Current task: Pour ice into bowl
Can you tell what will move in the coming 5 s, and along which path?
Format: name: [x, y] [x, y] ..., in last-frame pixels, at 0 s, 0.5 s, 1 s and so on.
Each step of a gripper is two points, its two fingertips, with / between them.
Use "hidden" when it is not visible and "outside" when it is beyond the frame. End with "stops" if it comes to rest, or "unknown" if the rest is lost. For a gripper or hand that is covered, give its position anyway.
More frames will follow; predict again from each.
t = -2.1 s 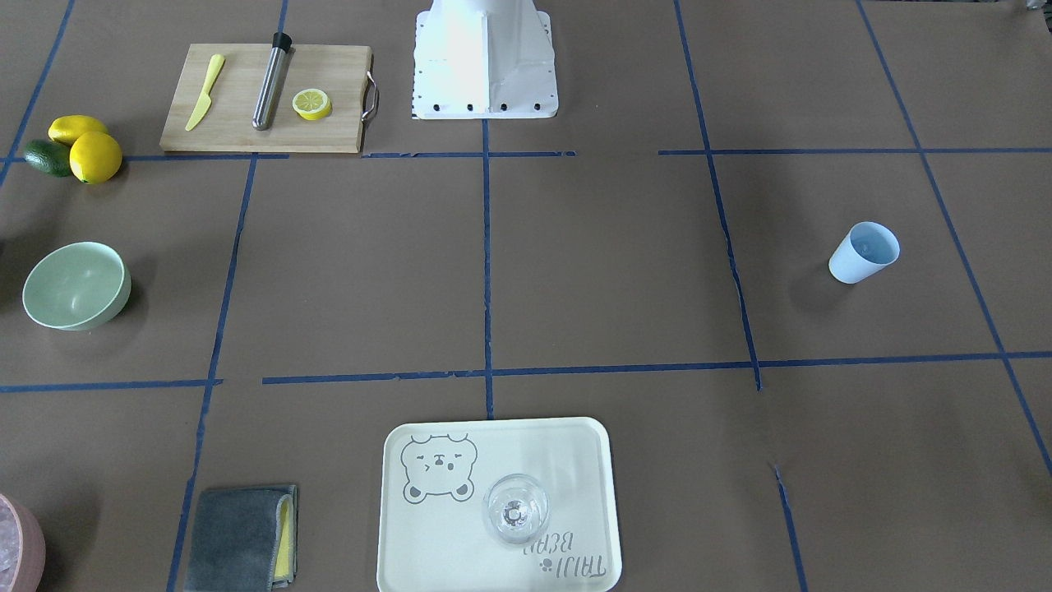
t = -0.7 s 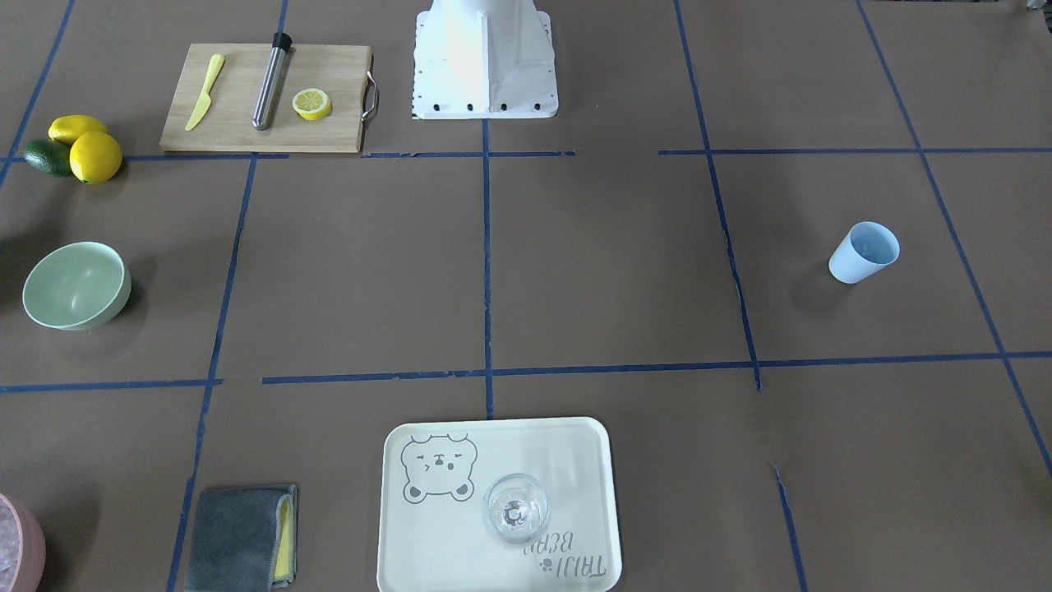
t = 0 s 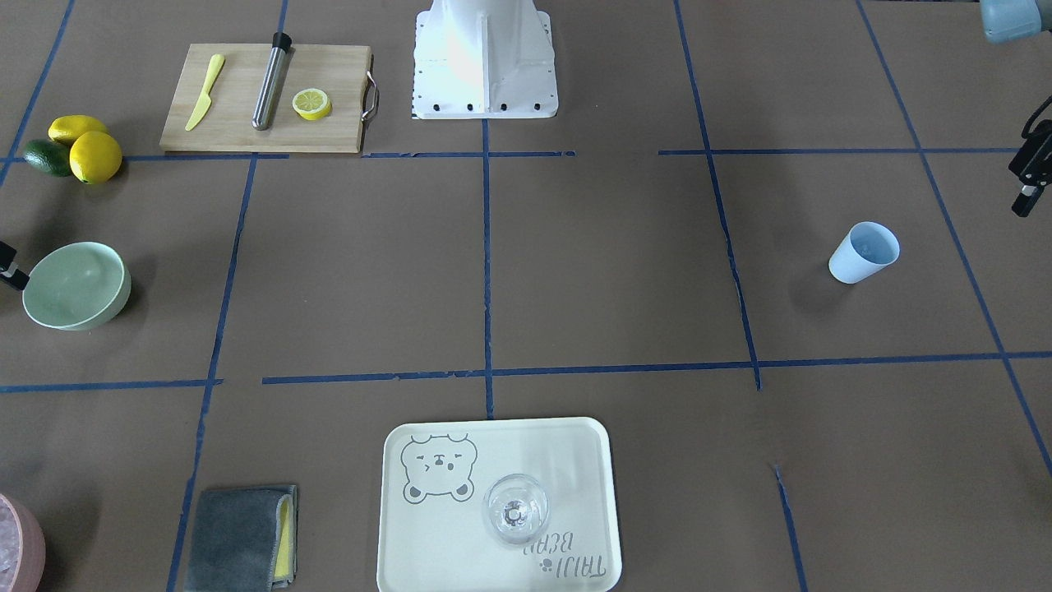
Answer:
green bowl: [76, 286] [76, 286] [76, 286] [85, 274] [94, 261] [122, 252] [209, 254] [296, 256] [370, 244] [432, 221] [471, 206]
robot's left gripper: outside/[1025, 213] outside/[986, 202] outside/[980, 207] outside/[978, 206] [1013, 215]/[942, 207] [942, 210]/[881, 205] [907, 202]/[853, 202] [890, 212]/[839, 214] [892, 229]/[841, 232] [889, 241]/[838, 245] [871, 253]/[821, 257]
robot's right gripper: [21, 285]/outside [38, 273]/outside [64, 278]/[9, 283] [72, 283]/[34, 287] [64, 278]/[62, 279] [82, 262]/[79, 262] [155, 265]/[153, 266] [266, 263]/[264, 263] [343, 246]/[340, 246] [406, 220]/[403, 220] [438, 207]/[435, 207]

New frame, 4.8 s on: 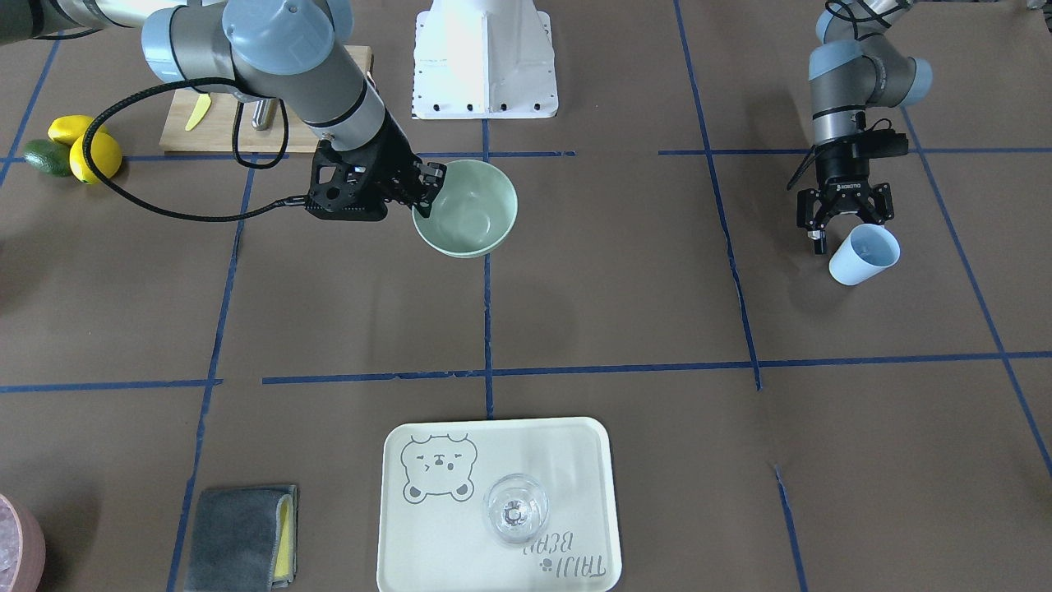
green bowl: [465, 209] [478, 203] [490, 198] [493, 196] [495, 195] [498, 194] [517, 200] [563, 222] [586, 239] stops
light blue cup: [863, 253] [863, 253] [863, 253] [864, 256] [864, 258] [865, 261] [870, 263] [875, 259] [877, 257] [867, 251] [830, 244]
ice cubes: hidden hidden hidden hidden hidden hidden [871, 263] [877, 259] [879, 256] [868, 249] [830, 242]
robot's left gripper: [873, 250]/[824, 254] [873, 254]/[823, 257] [885, 257]/[834, 260] [883, 261]/[835, 265] [888, 264]/[841, 268] [883, 274]/[845, 277] [889, 274]/[843, 274] [899, 272]/[851, 272] [904, 271]/[852, 273] [891, 264]/[838, 266] [860, 260]/[806, 262]
robot's right gripper: [425, 213]/[422, 212] [448, 203]/[444, 203] [454, 200]/[451, 200] [455, 199]/[452, 199] [456, 198]/[453, 198] [457, 198]/[454, 198] [483, 202]/[480, 202] [537, 236]/[534, 236] [555, 243]/[551, 243] [584, 228]/[538, 230] [545, 219]/[486, 221]

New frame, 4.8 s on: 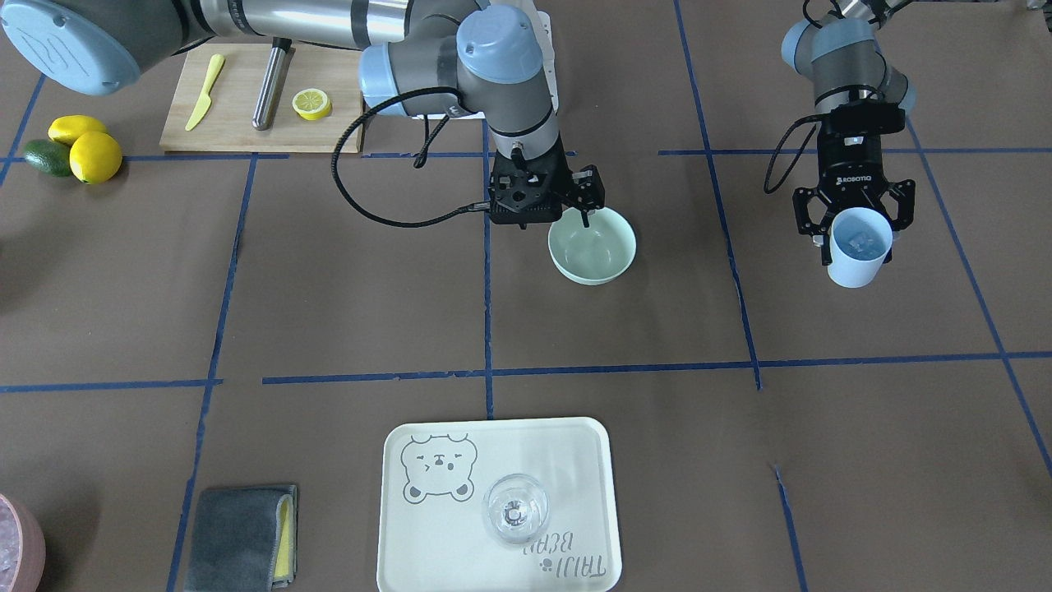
light blue cup: [858, 247] [798, 241] [738, 236] [693, 230] [679, 225] [666, 219] [663, 215] [662, 210] [656, 200] [657, 191] [668, 182]
ice cubes: [858, 245] [797, 239] [737, 233] [695, 229] hidden hidden hidden [587, 247] stops
robot's left gripper: [880, 260]/[825, 262] [820, 258]/[767, 260] [747, 244]/[698, 247] [717, 237]/[675, 248] [677, 223]/[650, 239] [664, 215]/[659, 234] [660, 212]/[668, 229] [659, 213]/[671, 229] [658, 205]/[669, 222] [649, 192]/[648, 206] [690, 185]/[664, 193]
robot's right gripper: [577, 222]/[519, 224] [504, 224]/[445, 224] [450, 232]/[391, 233] [436, 235]/[378, 236] [432, 237]/[374, 238] [430, 238]/[372, 238] [431, 238]/[372, 238] [431, 238]/[373, 238] [433, 237]/[374, 237] [437, 234]/[379, 235] [443, 230]/[386, 232]

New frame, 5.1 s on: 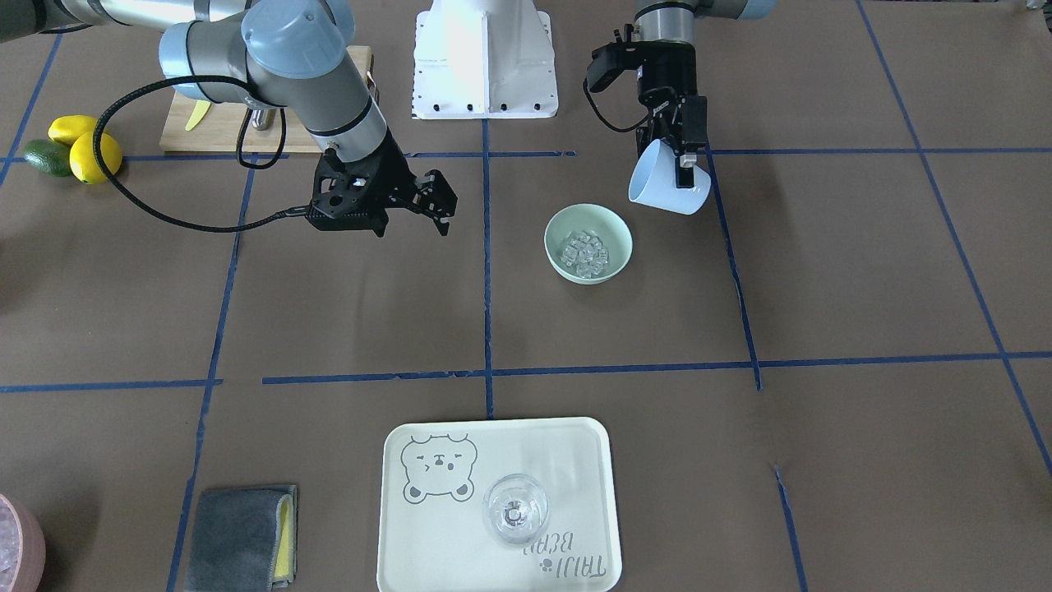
green bowl: [588, 245] [588, 245] [588, 245] [588, 245] [588, 245] [591, 241] [590, 237] [499, 237] [421, 231] [391, 233] [362, 233]
light blue cup: [669, 181] [732, 183] [798, 190] [866, 201] [910, 202] [921, 214] [924, 229] [896, 245] [875, 248] [869, 250] [866, 252]
ice cubes: [584, 253] [584, 253] [584, 253] [584, 253] [584, 253] [587, 249] [586, 243] [502, 244] [427, 239] [398, 242] [370, 241]
robot's left gripper: [698, 184]/[669, 192] [752, 191]/[710, 195] [826, 207]/[777, 207] [886, 215]/[836, 214] [938, 217]/[884, 218] [950, 223]/[896, 224] [945, 248]/[897, 250] [910, 259]/[870, 261] [892, 261]/[853, 264] [893, 257]/[842, 261] [893, 250]/[838, 252]
robot's right gripper: [444, 230]/[386, 231] [476, 224]/[418, 227] [522, 229]/[465, 230] [559, 238]/[502, 237] [572, 243]/[521, 243] [556, 239]/[537, 239] [545, 242]/[542, 242] [452, 239]/[450, 239] [374, 236]/[371, 236] [339, 240]/[336, 240] [319, 241]/[316, 241]

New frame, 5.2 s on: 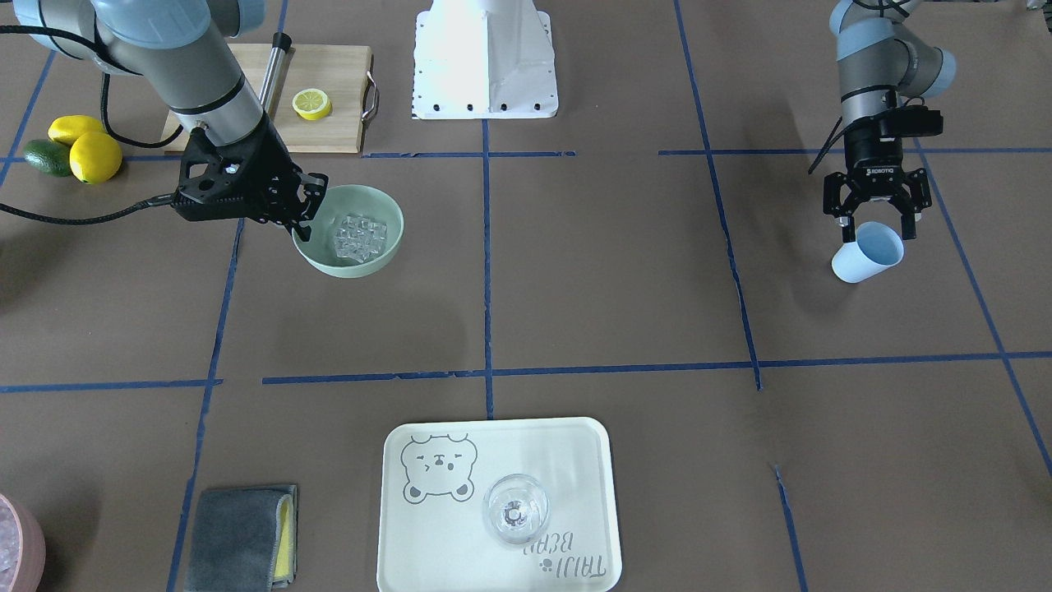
green bowl: [348, 230] [292, 224] [232, 221] [154, 231] [126, 242] [115, 254] [105, 265] stops
ice cubes: [358, 238] [306, 230] [249, 226] [174, 236] [145, 246] [135, 257] [124, 269] stops
robot's left gripper: [906, 242]/[849, 244] [946, 233]/[881, 237] [995, 243]/[921, 247] [1035, 267]/[953, 275] [1042, 270]/[959, 279] [1042, 268]/[959, 276] outside/[982, 272] outside outside outside outside
robot's right gripper: [308, 237]/[305, 237] [267, 226]/[264, 226] [182, 227]/[179, 227] [100, 237]/[97, 237] [81, 246]/[78, 246] [71, 267]/[59, 267] [17, 263]/outside outside outside outside outside

